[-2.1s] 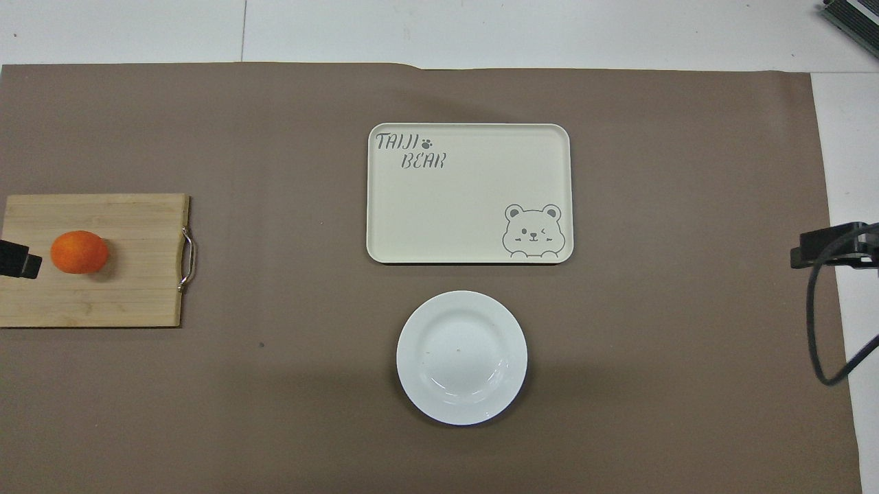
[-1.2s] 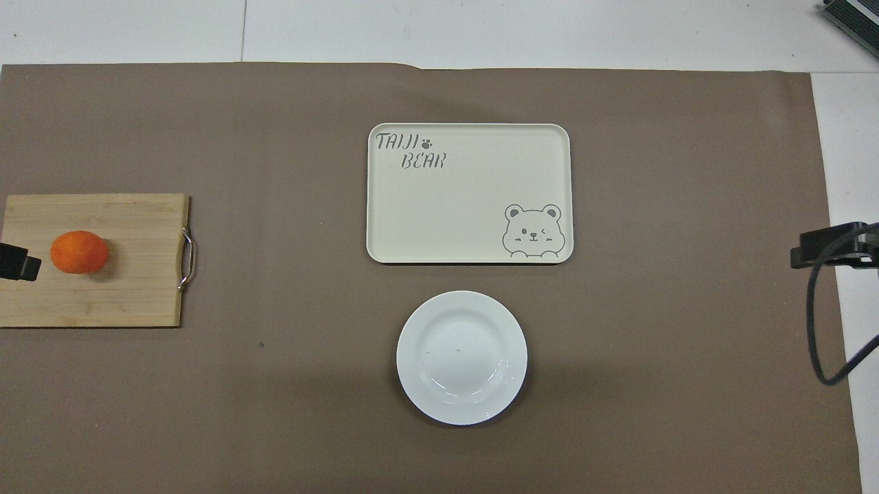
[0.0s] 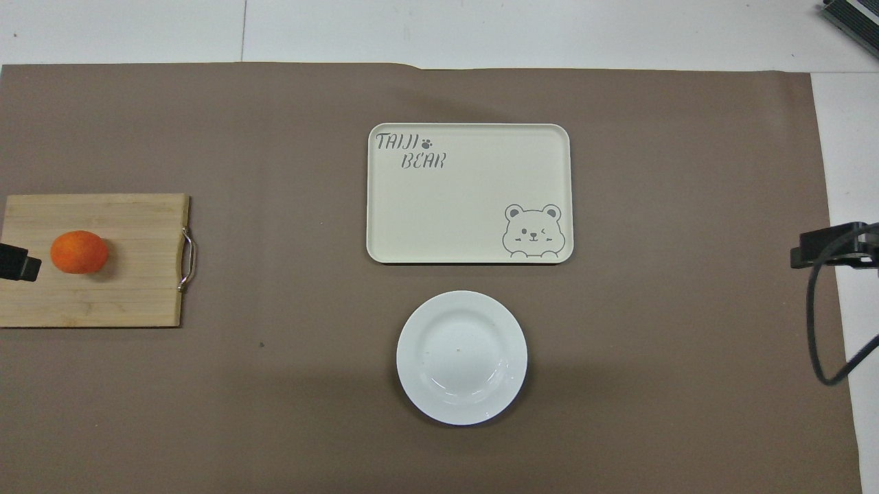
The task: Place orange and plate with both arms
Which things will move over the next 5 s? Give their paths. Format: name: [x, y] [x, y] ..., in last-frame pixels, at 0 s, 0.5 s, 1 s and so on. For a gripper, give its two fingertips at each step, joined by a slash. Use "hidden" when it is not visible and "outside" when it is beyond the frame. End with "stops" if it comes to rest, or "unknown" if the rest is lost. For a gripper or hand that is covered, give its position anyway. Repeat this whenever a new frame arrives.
orange fruit: [80, 252] [80, 252] [80, 252] [80, 252] [80, 252] [80, 252] [80, 252] [79, 252] [77, 251] [89, 232] [175, 237]
robot's left gripper: [23, 270]/outside [23, 270]/outside [23, 270]/outside [22, 267]/outside [1, 242]/outside [35, 245]/outside [68, 246]/[10, 235] [81, 250]/[30, 240] [94, 259]/[46, 250] [100, 242]/[58, 230] [186, 243]/[141, 231]

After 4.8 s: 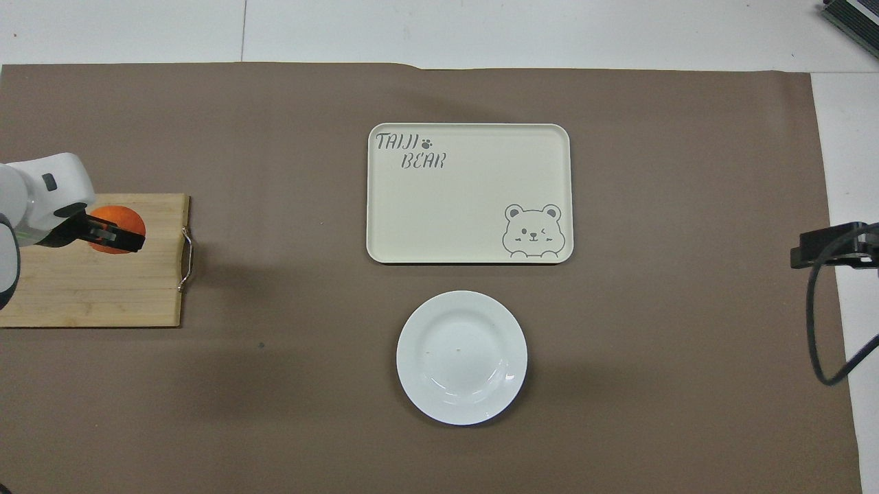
orange fruit: [115, 229] [252, 251] [354, 296] hidden hidden [471, 357] stops
robot's left gripper: [134, 241]/[91, 227] [275, 257]/[229, 248] [375, 298]/[329, 290] [451, 350]/[408, 338] [486, 367]/[447, 353] [487, 351]/[438, 335] [375, 292]/[319, 275] [210, 235]/[142, 211] [65, 252]/outside [41, 240]/outside [28, 247]/outside
robot's right gripper: outside/[799, 259] outside/[799, 259] outside/[799, 259] outside/[799, 259] outside/[799, 259] outside/[799, 259] [845, 260]/[771, 255] [702, 262]/[653, 252] [626, 289]/[592, 277] [586, 304]/[562, 295] [562, 316]/[545, 315]

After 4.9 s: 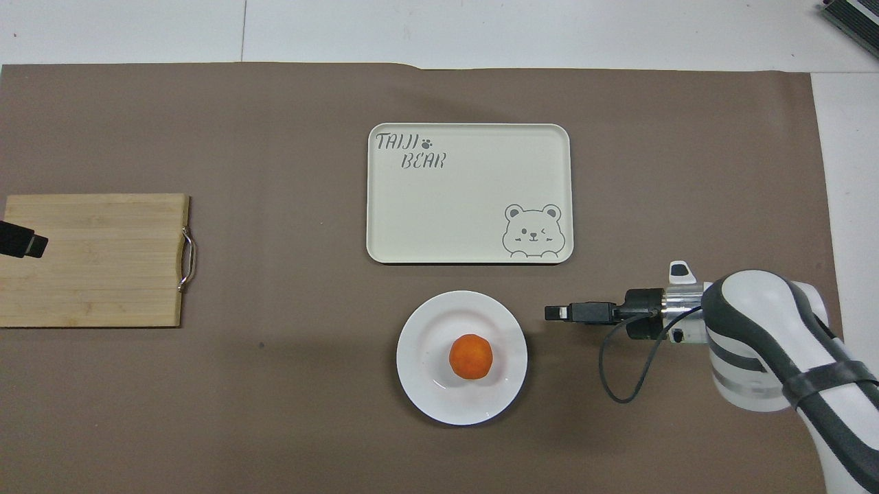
orange fruit: [471, 357] [471, 357] [471, 357] [471, 357] [470, 357] [467, 357] [466, 357] [464, 354] [464, 344] [466, 303] [474, 246]
white round plate: [461, 357] [461, 357] [461, 357] [461, 357] [461, 357] [459, 358] [457, 357] [456, 354] [455, 344] [456, 303] [460, 254]
robot's right gripper: [563, 314]/[546, 312] [549, 329]/[532, 332] [534, 342]/[515, 346] [528, 348]/[509, 352] [514, 354]/[502, 357] [510, 355]/[506, 356] [508, 355]/[507, 355] [507, 351]/[507, 352] [506, 345]/[505, 346] [509, 309]/[509, 309] [511, 259]/[510, 258]

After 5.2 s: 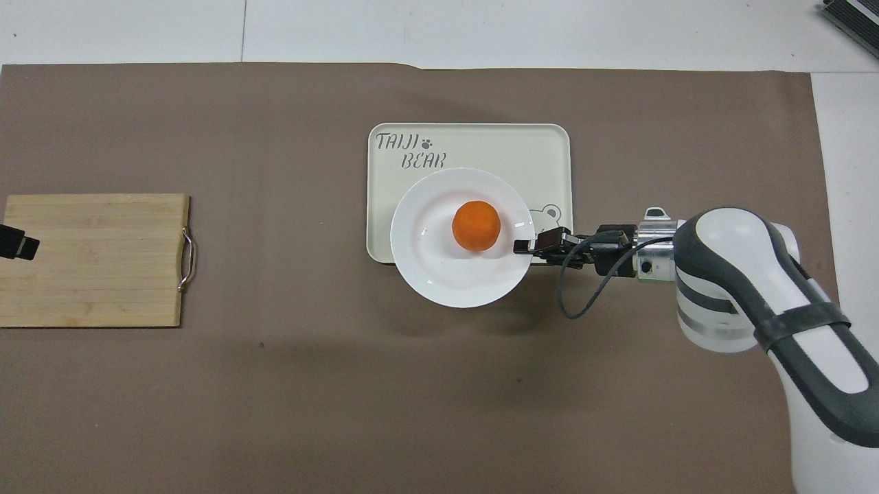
orange fruit: [477, 226] [497, 183] [491, 146] [454, 152] [435, 150] [433, 156] stops
white round plate: [461, 237] [482, 193] [477, 155] [455, 161] [456, 168] [454, 175] stops
robot's right gripper: [517, 247]/[516, 247] [534, 205]/[534, 204] [528, 172]/[527, 171] [506, 176]/[505, 175] [502, 183]/[501, 182] [501, 188]/[500, 187] [524, 193]/[507, 181] [577, 173]/[541, 159] [668, 160]/[619, 155] [738, 202]/[680, 198] [779, 239]/[714, 225]

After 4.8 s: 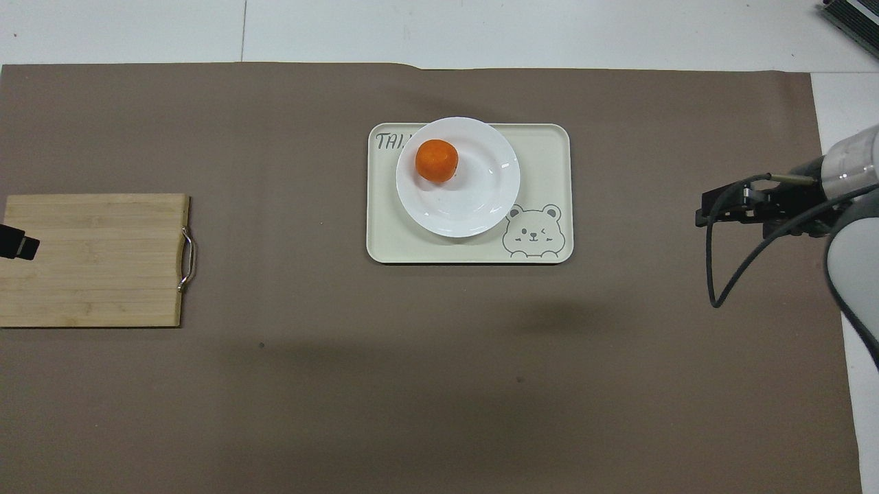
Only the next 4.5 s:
robot's right gripper: [765, 231]/[702, 219] [781, 230]/[716, 216] [789, 229]/[721, 217] [815, 237]/[746, 223] [848, 254]/[773, 240] [877, 263]/[800, 248] outside/[807, 251] outside/[807, 251] outside/[801, 252] outside/[816, 257]

